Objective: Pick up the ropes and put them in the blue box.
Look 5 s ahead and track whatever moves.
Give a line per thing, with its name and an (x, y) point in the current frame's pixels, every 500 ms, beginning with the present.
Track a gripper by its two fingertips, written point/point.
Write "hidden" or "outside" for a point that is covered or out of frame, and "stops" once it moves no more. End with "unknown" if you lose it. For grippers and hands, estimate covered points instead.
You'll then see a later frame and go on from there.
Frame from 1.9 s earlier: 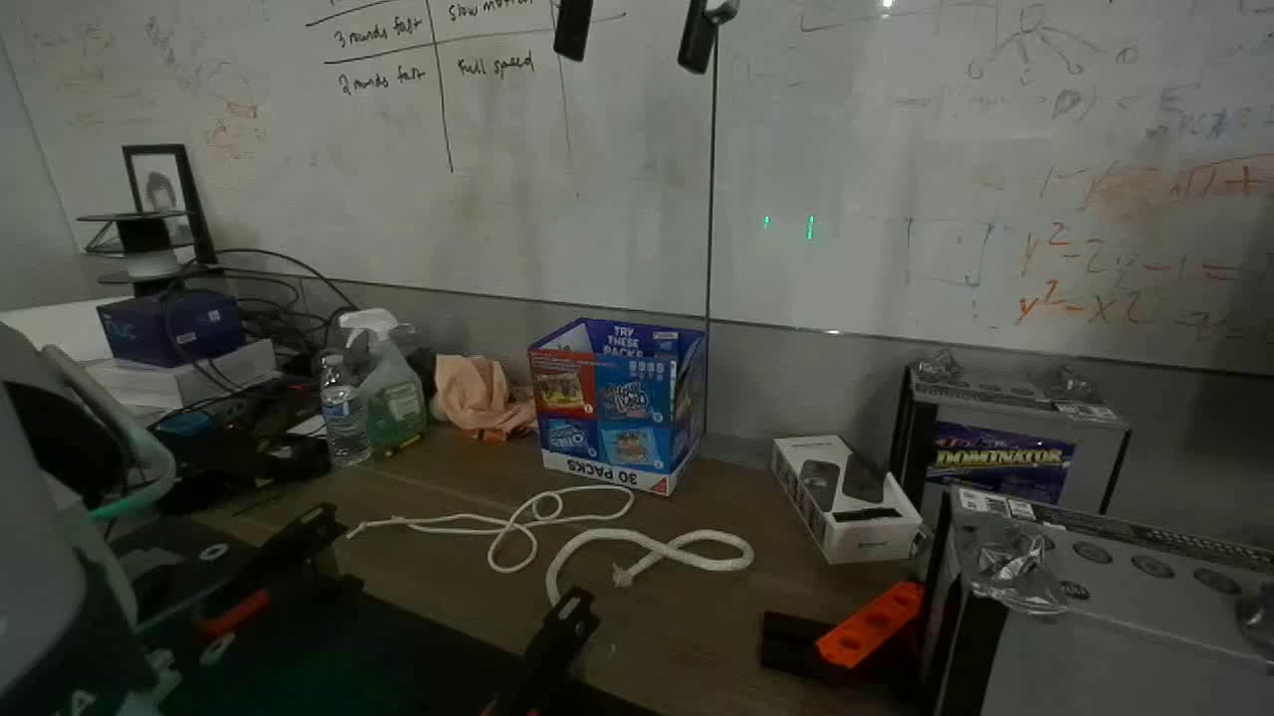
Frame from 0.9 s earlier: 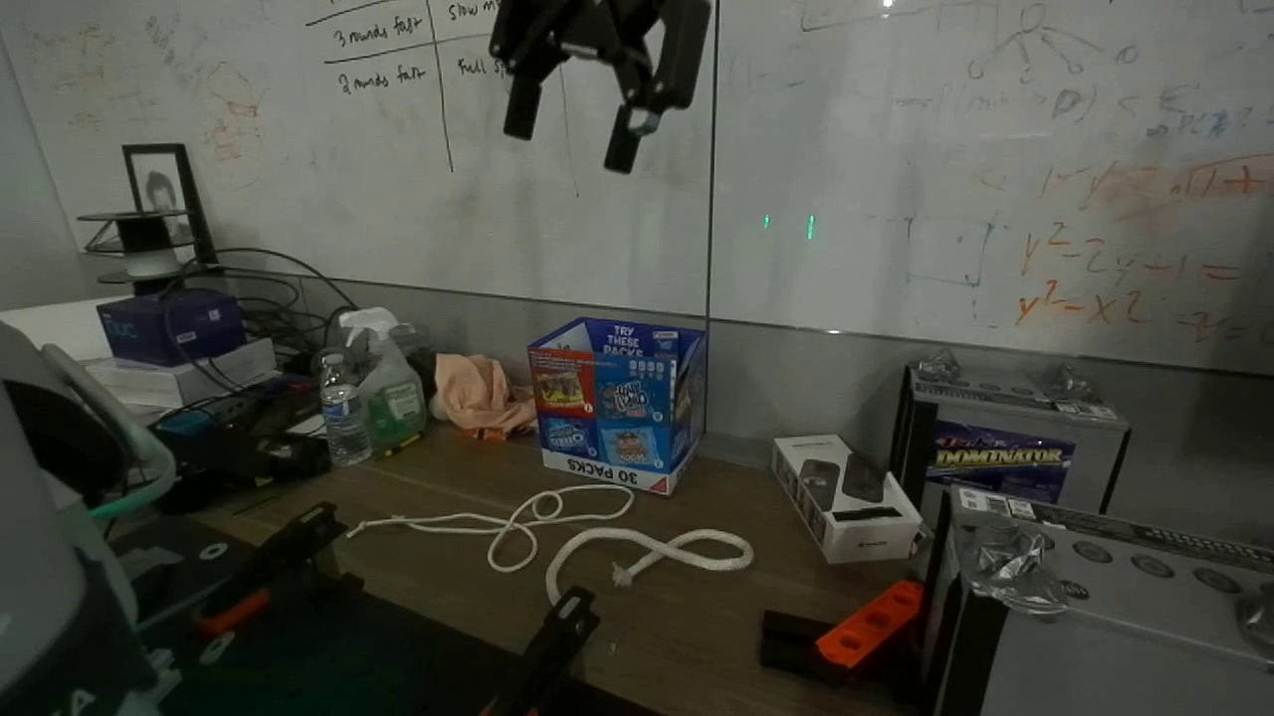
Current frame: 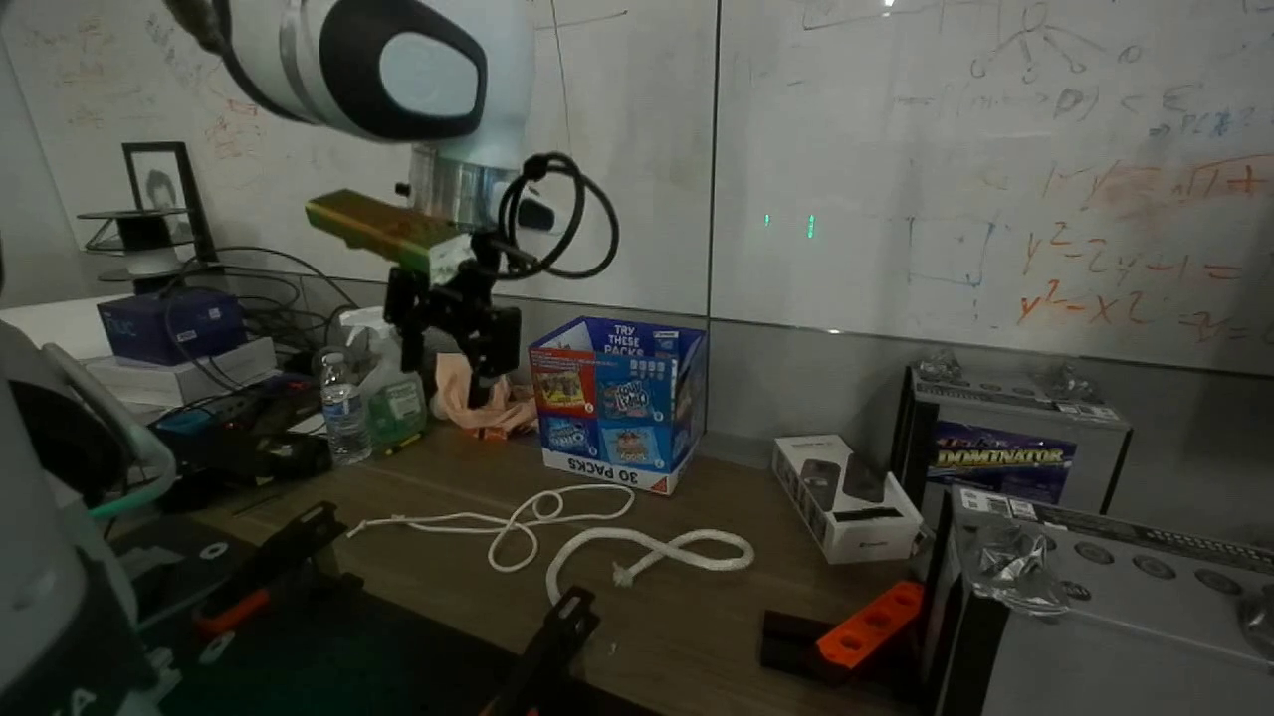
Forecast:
thin white rope: (510, 523) (510, 523) (510, 523) (510, 523) (510, 523) (510, 523) (510, 523) (513, 526) (520, 529) (534, 513) (544, 471)
gripper: (476, 406)/(414, 375) (473, 469)/(417, 443) (507, 487)/(460, 462) (521, 518)/(481, 491) (534, 527)/(497, 502) (551, 539)/(513, 517) (558, 536)/(521, 514) (549, 534)/(529, 523) (547, 537)/(546, 536) (561, 502)/(559, 501) (594, 376)/(592, 375)

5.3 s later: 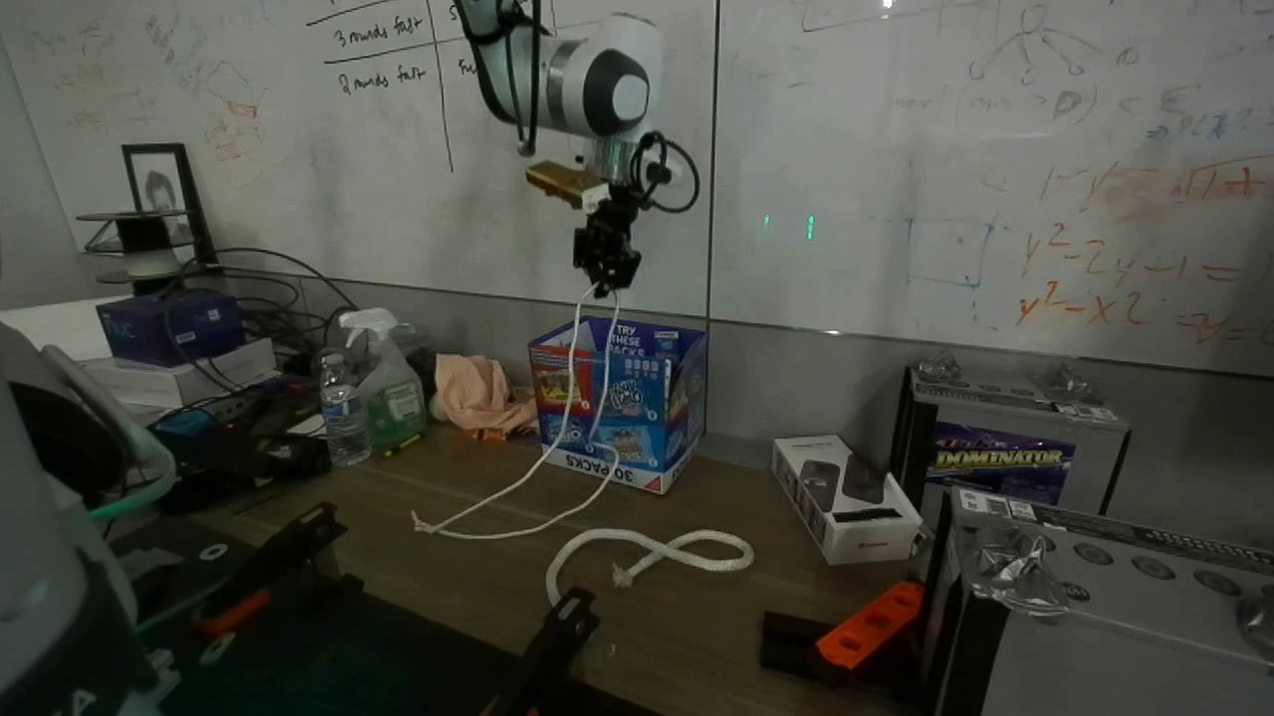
thin white rope: (547, 442) (572, 332) (597, 223) (607, 215) (605, 257) (601, 299) (594, 345) (588, 396) (582, 447) stops
gripper: (602, 303)/(601, 302) (598, 155)/(597, 155) outside outside (619, 52)/(618, 51) (633, 127)/(633, 127) (640, 192)/(639, 191) (641, 229)/(640, 229) (644, 246)/(633, 239) (649, 241)/(625, 235) (645, 228)/(605, 224)

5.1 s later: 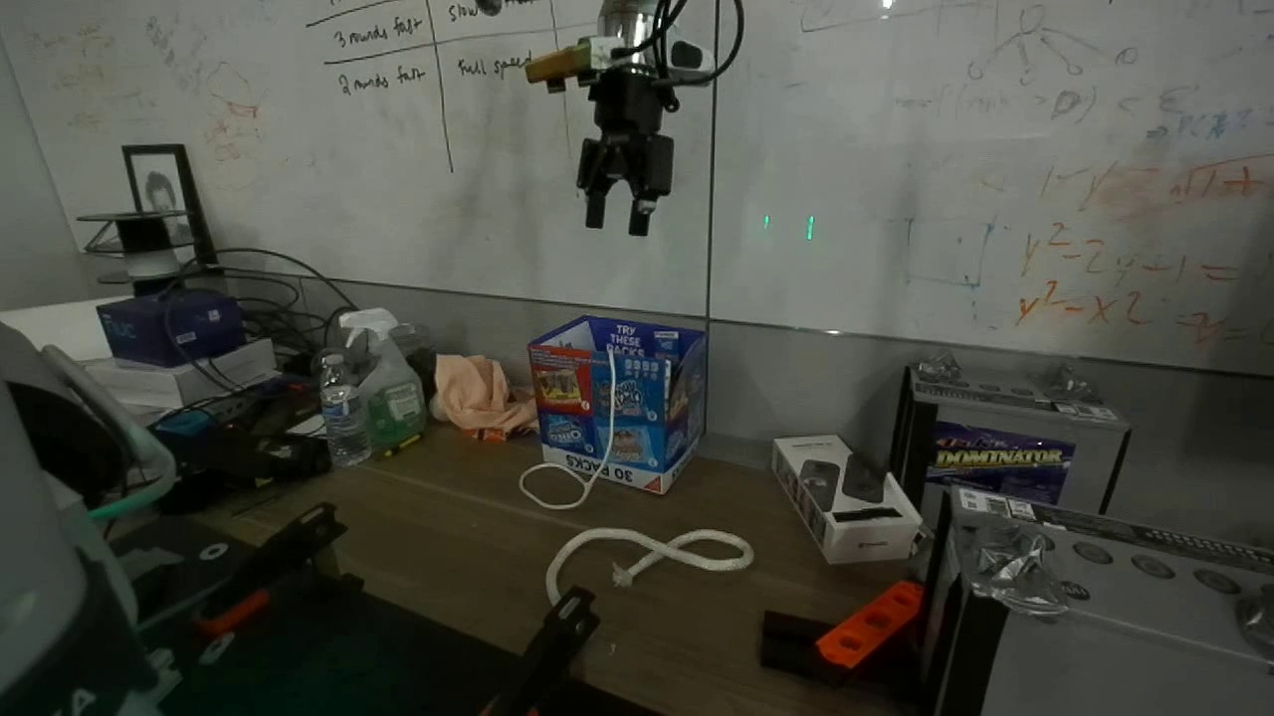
gripper: (639, 237)/(598, 230) (585, 355)/(540, 333) (560, 440)/(516, 409) (557, 470)/(515, 439) (579, 501)/(539, 470) (601, 512)/(563, 482) (612, 505)/(574, 475) (617, 498)/(580, 467) (612, 495)/(589, 476) (604, 489)/(602, 487) (607, 467)/(605, 465)

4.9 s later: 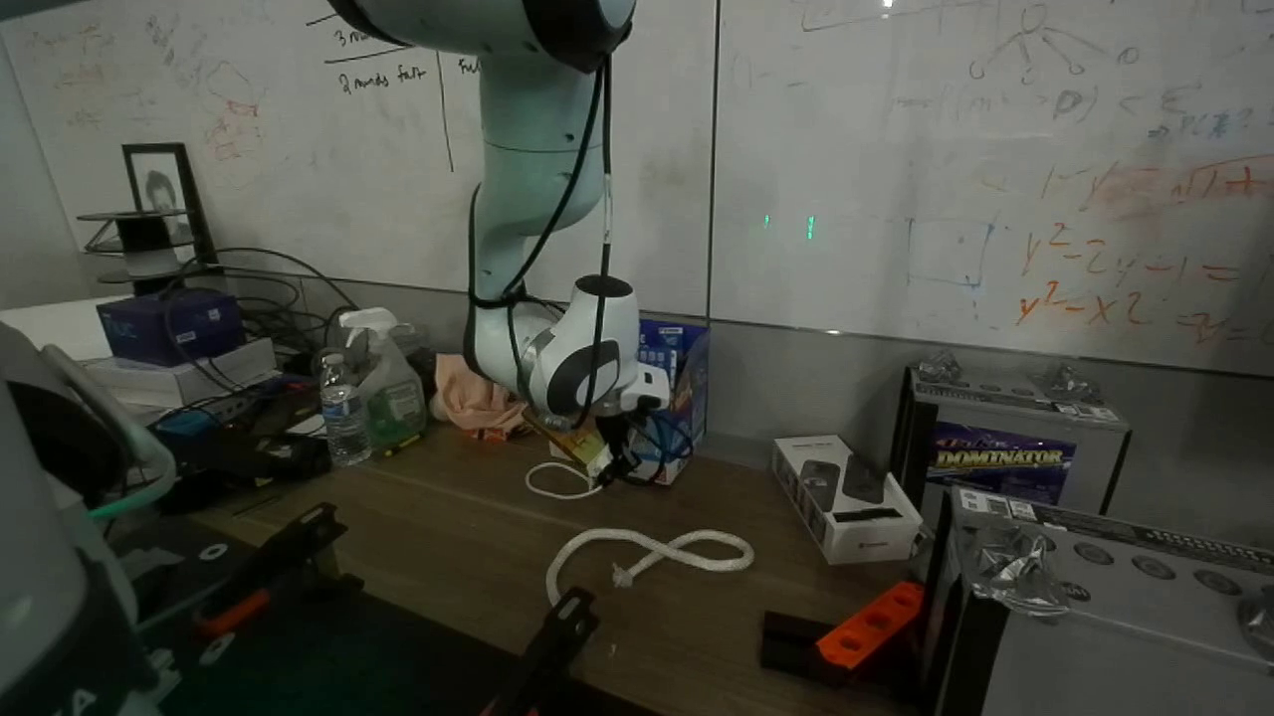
thin white rope: (587, 450) (588, 417) (590, 353) (588, 275) (592, 280) (595, 284) (597, 286) hidden hidden hidden hidden
gripper: (606, 483)/(604, 481) (606, 390)/(604, 389) (594, 274)/(593, 273) (594, 141)/(592, 140) (593, 99)/(591, 98) (600, 155)/(599, 155) (608, 197)/(606, 196) (630, 217)/(609, 209) (664, 219)/(623, 218) (687, 245)/(640, 246) (686, 359)/(645, 337)

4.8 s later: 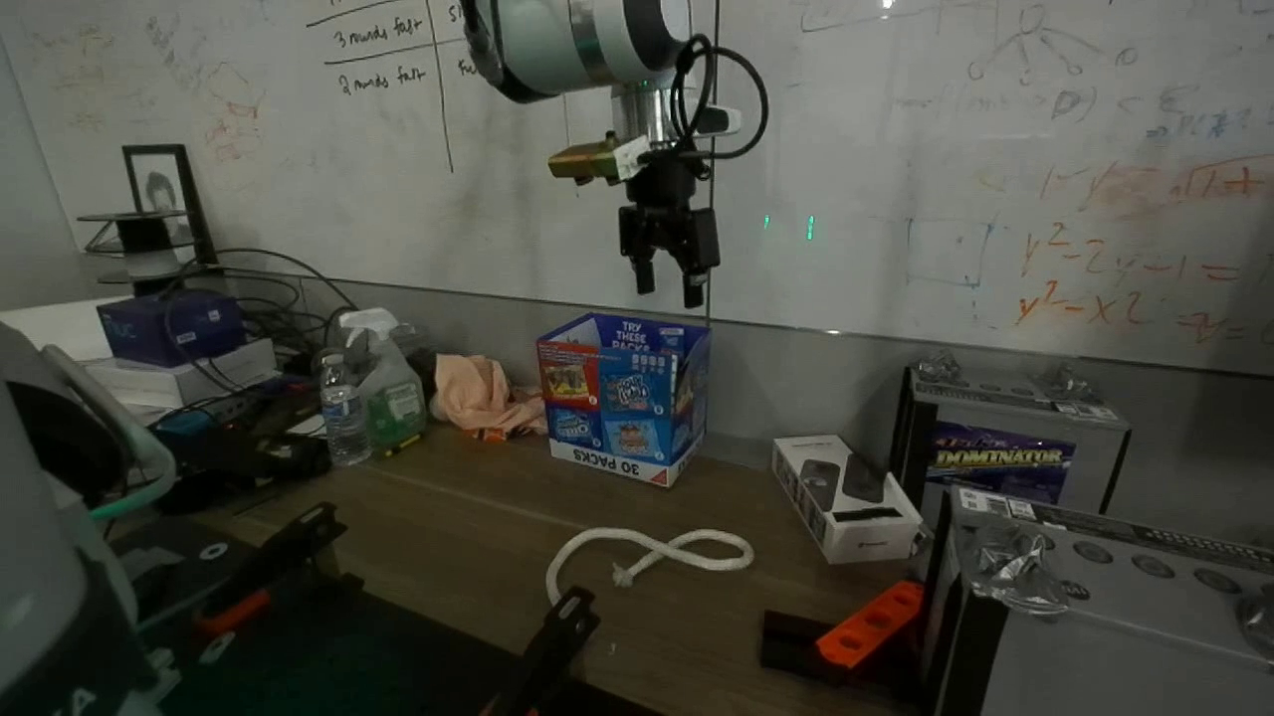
thick white rope: (641, 561) (641, 561) (641, 561) (641, 561) (641, 561) (641, 561) (641, 561) (640, 560) (642, 551) (655, 501) (651, 368)
gripper: (694, 306)/(648, 295) (673, 436)/(639, 403) (649, 511)/(622, 470) (656, 547)/(633, 505) (675, 567)/(653, 524) (680, 576)/(659, 533) (684, 576)/(663, 534) (679, 561)/(669, 543) (678, 557)/(675, 551) (691, 476)/(687, 471) (674, 345)/(669, 341)

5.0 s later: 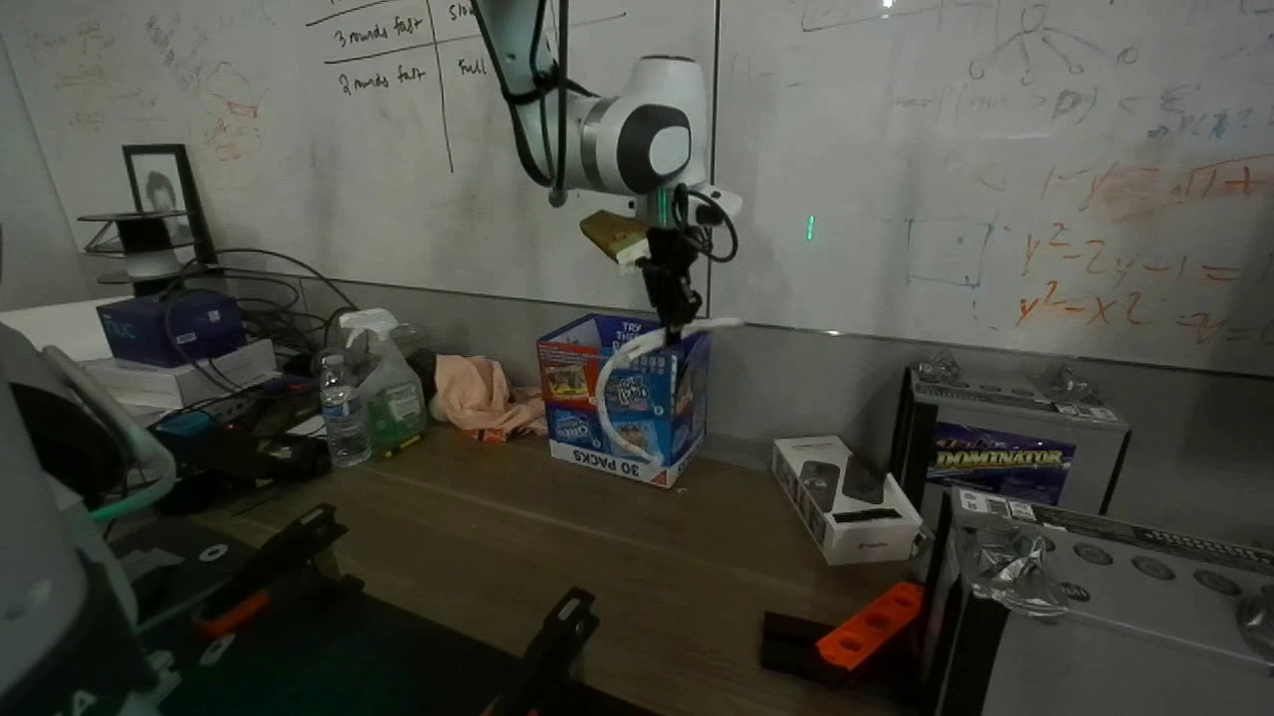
thick white rope: (651, 368) (602, 243) (581, 197) (583, 207) (598, 262) (604, 298) (607, 318) hidden hidden hidden hidden
gripper: (674, 345)/(669, 341) (626, 215)/(622, 212) (580, 130)/(579, 127) (600, 178)/(600, 174) (612, 242)/(611, 239) (616, 276)/(616, 273) (620, 299)/(620, 294) (622, 307)/(622, 288) (629, 264)/(612, 247) (614, 195)/(576, 186) (629, 94)/(556, 93)

